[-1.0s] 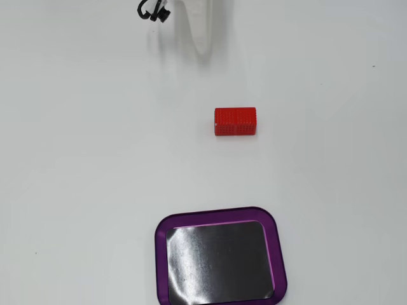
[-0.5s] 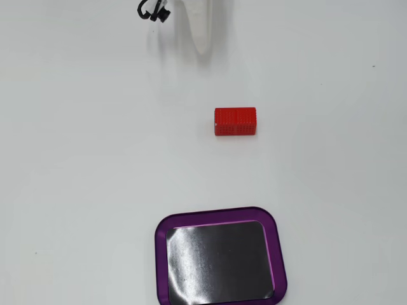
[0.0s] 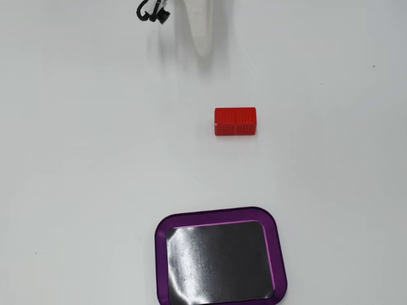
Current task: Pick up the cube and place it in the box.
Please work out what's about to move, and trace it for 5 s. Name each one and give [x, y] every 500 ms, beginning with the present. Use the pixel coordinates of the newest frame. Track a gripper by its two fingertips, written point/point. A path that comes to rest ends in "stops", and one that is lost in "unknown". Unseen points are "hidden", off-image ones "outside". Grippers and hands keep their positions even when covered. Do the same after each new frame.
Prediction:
red studded block: [235, 121] [235, 121] [235, 121] [235, 121] [235, 121] [235, 117] [240, 102] [241, 43] [202, 139] [202, 193] [222, 205]
white robot gripper: [203, 56]/[205, 52] [198, 25]/[202, 14] [244, 89]/[241, 66] [238, 108]/[235, 80] [232, 129]/[231, 96] [234, 131]/[232, 103] [243, 119]/[240, 96] [241, 57]/[239, 39] [200, 152]/[201, 133] [198, 209]/[200, 186] [220, 223]/[219, 198]

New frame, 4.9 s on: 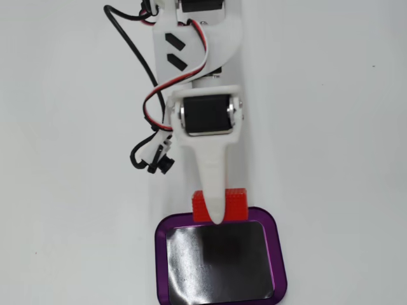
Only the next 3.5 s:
red studded block: [220, 205] [231, 205] [237, 283] stops
white robot gripper: [218, 223]/[217, 198] [229, 223]/[227, 198] [219, 210]/[218, 177] [201, 82]/[212, 70] [195, 49]/[209, 41] [199, 59]/[209, 49] [204, 55]/[209, 48] [205, 51]/[209, 49]

